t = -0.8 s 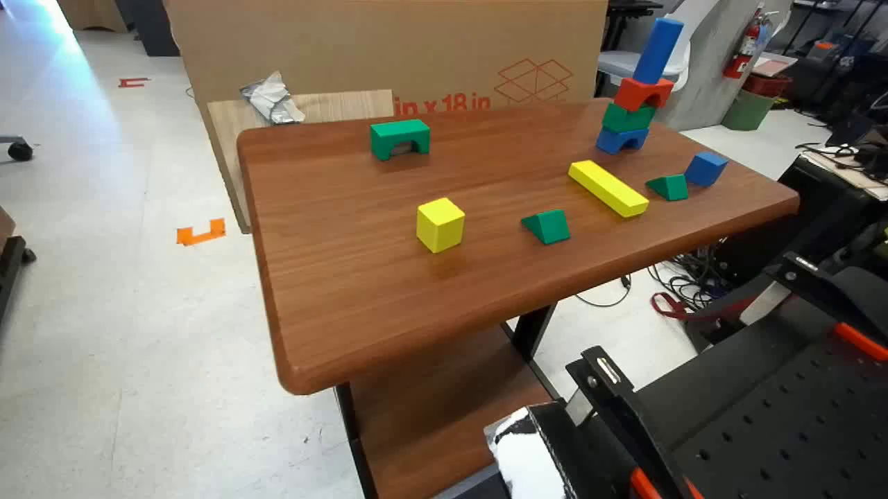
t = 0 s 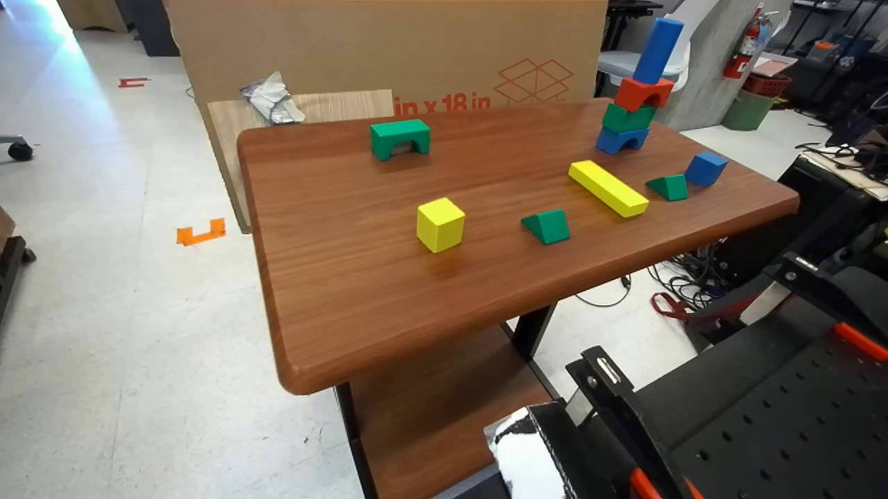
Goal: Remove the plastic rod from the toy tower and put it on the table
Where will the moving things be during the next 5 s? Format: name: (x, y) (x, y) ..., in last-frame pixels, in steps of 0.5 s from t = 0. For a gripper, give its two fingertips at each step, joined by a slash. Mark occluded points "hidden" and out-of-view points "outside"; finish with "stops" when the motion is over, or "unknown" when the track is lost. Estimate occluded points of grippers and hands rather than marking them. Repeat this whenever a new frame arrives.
blue cylindrical rod: (658, 51) (658, 51) (658, 51) (658, 51) (658, 51) (658, 51) (658, 51) (658, 51) (658, 51) (654, 51) (653, 33)
black robot gripper: outside outside outside outside outside outside outside (663, 11)/(720, 15) (652, 30)/(703, 33) (654, 43)/(683, 43) (656, 26)/(680, 26)

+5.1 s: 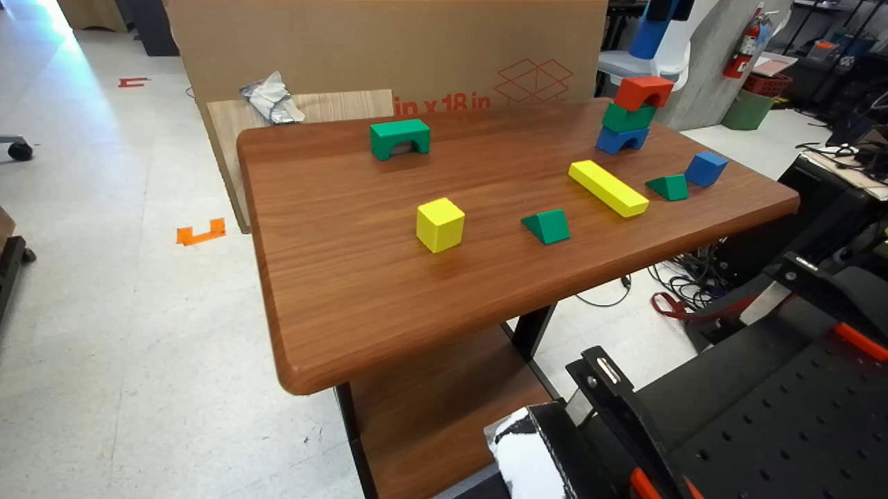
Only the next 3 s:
blue cylindrical rod: (653, 26) (638, 6) (622, 26) (604, 56) (587, 86) (582, 90) (577, 94)
black robot gripper: (656, 19)/(680, 19) outside outside outside (584, 82)/(604, 80) (575, 64)/(607, 63) (568, 49)/(610, 49)

